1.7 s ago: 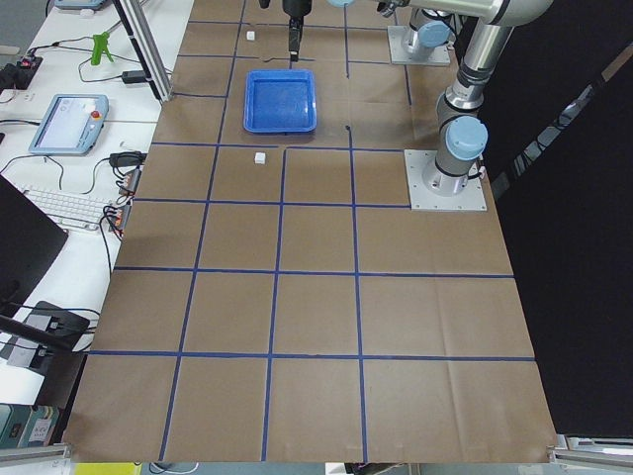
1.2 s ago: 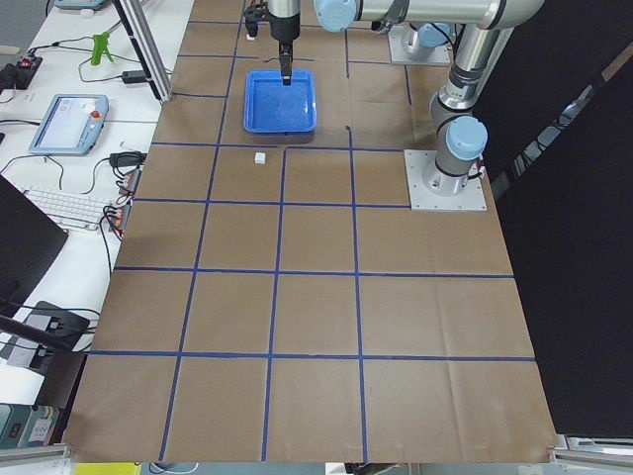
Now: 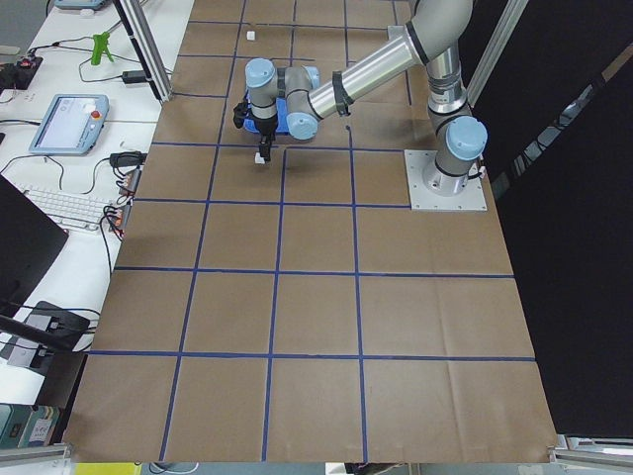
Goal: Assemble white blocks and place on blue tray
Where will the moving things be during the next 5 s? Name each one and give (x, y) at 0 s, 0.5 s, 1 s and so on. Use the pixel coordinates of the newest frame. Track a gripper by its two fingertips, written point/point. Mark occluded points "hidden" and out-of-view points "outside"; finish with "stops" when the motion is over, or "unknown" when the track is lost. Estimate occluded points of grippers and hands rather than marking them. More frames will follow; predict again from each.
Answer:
small white block: (260, 158) (260, 158) (261, 153) (265, 132) (269, 112) (278, 100) (285, 99) (286, 103) stops
robot's left gripper: (268, 159)/(272, 140) (262, 165)/(267, 146) (262, 162)/(265, 153) (259, 156)/(262, 149) (261, 121)/(268, 117) (275, 100)/(284, 99) (283, 104)/(291, 104) (285, 109)/(293, 108) (274, 96)/(296, 97) (281, 63)/(305, 61) (297, 60)/(320, 49)
robot's right gripper: outside outside outside outside outside outside outside (261, 7)/(240, 7) (260, 25)/(240, 25) (261, 33)/(242, 33) (263, 35)/(245, 36)

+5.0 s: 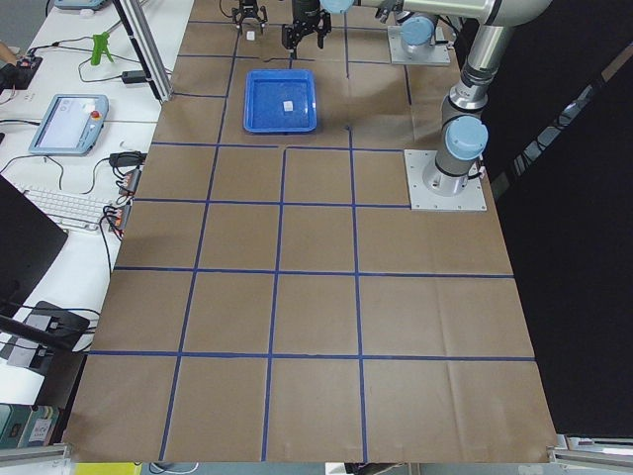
small white block: (250, 36) (250, 34) (248, 29) (248, 22) (260, 41) (273, 59) (278, 81) (282, 90) (286, 96) stops
robot's left gripper: (296, 60)/(319, 49) (308, 63)/(317, 45) (306, 62)/(307, 42) stops
robot's right gripper: (263, 35)/(244, 36) (258, 37)/(249, 38) (254, 34)/(246, 34) (251, 19)/(243, 19) (267, 30)/(259, 30) (280, 59)/(271, 59) (285, 84)/(276, 84) (287, 94)/(279, 94) (293, 98)/(284, 99) stops

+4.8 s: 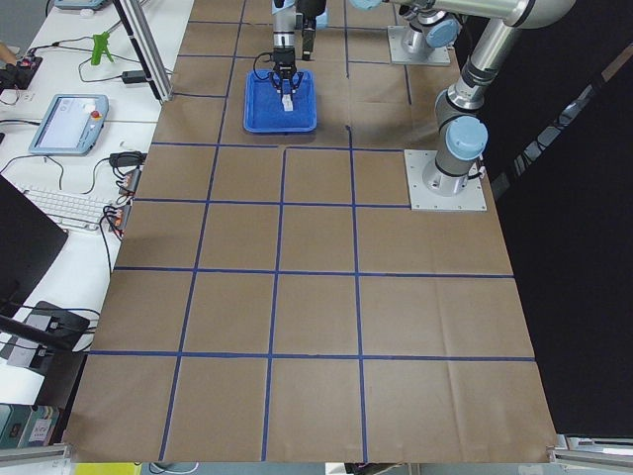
robot's right gripper: (292, 101)/(284, 101) (292, 103)/(284, 103) (293, 103)/(285, 103) (293, 103)/(285, 103) (294, 104)/(285, 104) (294, 104)/(285, 104) (295, 103)/(284, 103) (297, 102)/(280, 102) (290, 88)/(268, 86) (283, 58)/(264, 53) (284, 21)/(273, 10)

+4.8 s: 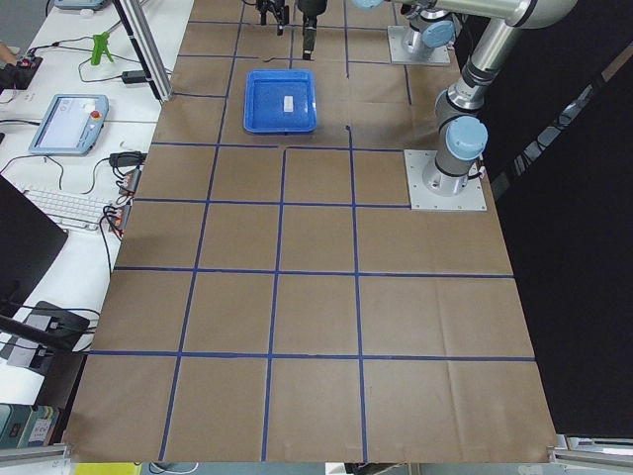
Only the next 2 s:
robot's right gripper: (281, 38)/(266, 28) (290, 1)/outside outside outside outside

